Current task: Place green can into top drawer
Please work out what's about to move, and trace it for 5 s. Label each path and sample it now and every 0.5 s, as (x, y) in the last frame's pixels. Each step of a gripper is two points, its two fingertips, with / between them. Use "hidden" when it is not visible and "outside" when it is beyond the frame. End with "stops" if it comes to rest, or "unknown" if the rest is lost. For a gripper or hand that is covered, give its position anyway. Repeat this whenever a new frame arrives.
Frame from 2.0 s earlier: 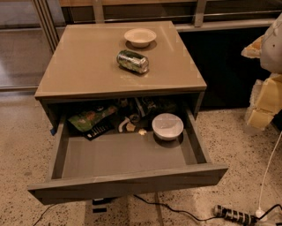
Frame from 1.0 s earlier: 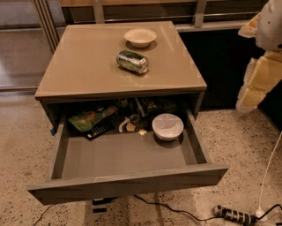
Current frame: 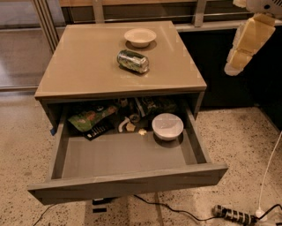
robot gripper: (230, 73)/(234, 3) (225, 75)/(230, 11) (217, 81)/(223, 22) (212, 89)/(213, 32) (210, 94)/(207, 38) (206, 98)/(201, 43) (199, 108)/(189, 53) (197, 107)/(186, 53) (195, 103)/(185, 52) (187, 88)/(182, 41) (181, 80)/(176, 36)

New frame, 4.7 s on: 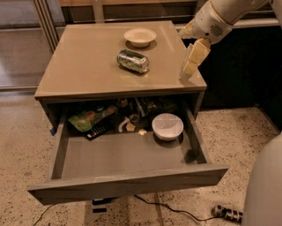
robot gripper: (183, 79)/(179, 34) (179, 80)/(175, 37) (170, 81)/(163, 41) (161, 83)/(154, 45) (160, 80)/(153, 43) (158, 78)/(152, 41) (155, 77)/(151, 42) (148, 80)/(146, 45) (140, 82)/(137, 49) (135, 82)/(131, 49) (131, 82)/(128, 49)

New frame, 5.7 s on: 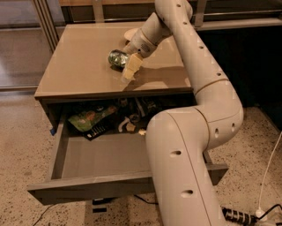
green can: (124, 61) (124, 63) (123, 65) (123, 65) (130, 60) (145, 58) (152, 58) (157, 58) (170, 58) (176, 64) (175, 68)
robot gripper: (125, 82)/(123, 50) (123, 79)/(123, 53) (122, 76)/(122, 56) (120, 73)/(122, 57) (126, 68)/(128, 53) (141, 66)/(143, 50) (147, 66)/(149, 49) (152, 66)/(154, 50) (165, 65)/(168, 49) (171, 72)/(174, 55) (170, 75)/(172, 59)

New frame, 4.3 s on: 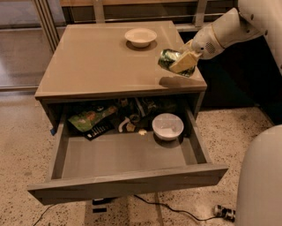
green can: (177, 63) (175, 67) (174, 78) (173, 88) (167, 98) (159, 111) (156, 117) (152, 122) (145, 137) (140, 148) (136, 148)
robot gripper: (171, 71)/(175, 54) (170, 74)/(173, 58) (169, 85)/(171, 68) (168, 95)/(169, 78) (162, 106)/(163, 88) (155, 119)/(154, 101) (152, 125)/(151, 106) (149, 130)/(148, 112) (143, 146)/(140, 126) (137, 157)/(134, 137) (135, 157)/(131, 138)

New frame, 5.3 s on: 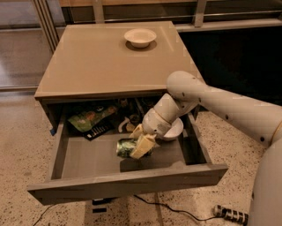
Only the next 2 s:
green can: (134, 148) (133, 151) (132, 153) stops
robot gripper: (133, 157)/(130, 138) (131, 160)/(128, 140) (130, 162)/(126, 143) (130, 163)/(126, 143) (130, 165)/(126, 144)

